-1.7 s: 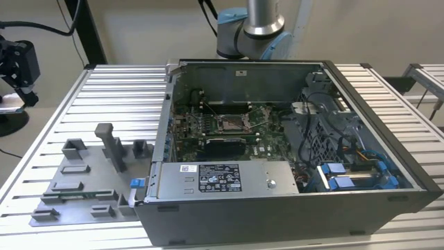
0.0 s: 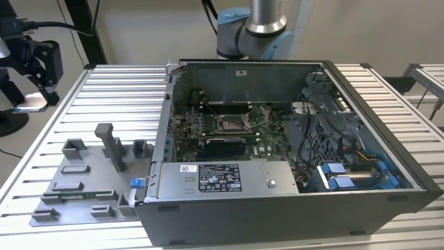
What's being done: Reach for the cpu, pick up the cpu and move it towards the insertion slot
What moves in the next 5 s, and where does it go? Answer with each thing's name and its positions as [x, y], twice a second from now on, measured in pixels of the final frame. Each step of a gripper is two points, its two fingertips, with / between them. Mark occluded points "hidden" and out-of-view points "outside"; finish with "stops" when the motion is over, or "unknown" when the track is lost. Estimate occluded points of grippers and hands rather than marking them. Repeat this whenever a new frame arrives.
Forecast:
square silver CPU chip: [33, 103] [39, 103] [42, 102] [44, 102] [49, 102] [54, 102] [61, 102] [70, 102] [79, 101] [89, 101] [98, 101]
gripper: [40, 105]/[40, 105] [47, 105]/[47, 105] [50, 105]/[50, 105] [53, 105]/[53, 105] [56, 105]/[56, 105] [61, 105]/[61, 105] [68, 104]/[68, 104] [77, 104]/[77, 104] [86, 104]/[86, 104] [97, 104]/[97, 104] [107, 104]/[107, 104]

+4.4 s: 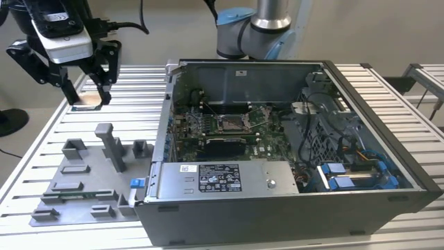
square silver CPU chip: [87, 101] [96, 101] [106, 100] [116, 100] [127, 100] [138, 99] [150, 99] [161, 98] [171, 98] [182, 98] [193, 98]
gripper: [94, 104]/[94, 104] [105, 104]/[105, 104] [115, 104]/[115, 104] [124, 103]/[124, 103] [134, 103]/[134, 103] [144, 103]/[144, 103] [155, 103]/[155, 103] [166, 103]/[166, 103] [176, 103]/[176, 103] [187, 102]/[187, 102] [197, 102]/[197, 102]

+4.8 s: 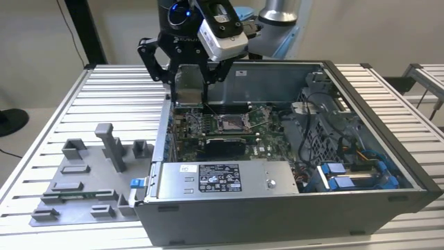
square silver CPU chip: [189, 98] [199, 98] [209, 97] [217, 97] [225, 97] [233, 97] [241, 96] [247, 96] [252, 96] [259, 95] [262, 95]
gripper: [193, 102]/[193, 102] [203, 102]/[203, 102] [212, 102]/[212, 102] [221, 102]/[221, 102] [228, 102]/[228, 102] [235, 102]/[235, 102] [242, 101]/[242, 101] [248, 101]/[248, 101] [253, 101]/[253, 101] [259, 101]/[259, 101] [263, 101]/[263, 101]

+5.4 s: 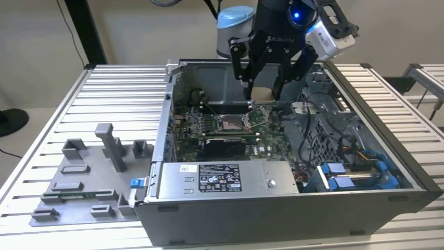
square silver CPU chip: [262, 95] [263, 95] [263, 95] [265, 95] [266, 95] [266, 94] [265, 92] [264, 91] [263, 89] [262, 87] [260, 85]
gripper: [263, 101]/[263, 101] [263, 101]/[263, 101] [264, 101]/[264, 101] [267, 101]/[267, 101] [267, 101]/[267, 101] [267, 100]/[267, 100] [266, 99]/[266, 99] [265, 96]/[265, 96] [263, 94]/[263, 94] [262, 92]/[262, 92] [261, 90]/[261, 90]

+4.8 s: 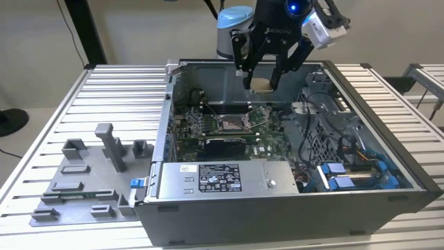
square silver CPU chip: [261, 85] [260, 84] [259, 82] [258, 80] [256, 77] [254, 74] [252, 71] [251, 68] [247, 65] [244, 62] [240, 59]
gripper: [262, 90]/[262, 90] [261, 88]/[261, 88] [260, 86]/[260, 86] [259, 84]/[259, 84] [258, 82]/[258, 82] [257, 80]/[257, 80] [255, 76]/[255, 76] [252, 72]/[252, 72] [248, 67]/[248, 67] [243, 64]/[243, 64] [239, 60]/[239, 60]

